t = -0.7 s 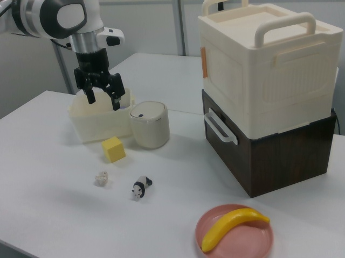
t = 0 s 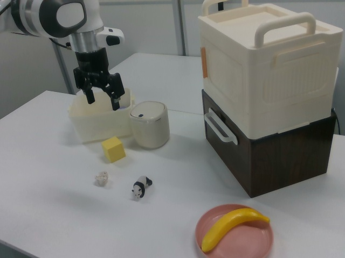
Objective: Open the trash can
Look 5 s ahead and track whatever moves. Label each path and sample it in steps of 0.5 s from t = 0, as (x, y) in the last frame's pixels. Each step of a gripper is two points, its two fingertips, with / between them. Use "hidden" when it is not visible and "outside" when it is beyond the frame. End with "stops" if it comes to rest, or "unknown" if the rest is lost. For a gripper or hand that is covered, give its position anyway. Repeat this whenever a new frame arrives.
gripper: (116, 108)/(93, 103) (116, 108)/(92, 104) (116, 108)/(92, 104) (112, 110)/(95, 107) (103, 110)/(103, 110) (112, 108)/(112, 108) (131, 102)/(131, 102) (144, 101)/(143, 101) (144, 111)/(144, 111) (144, 110)/(143, 110) (144, 99)/(144, 99)

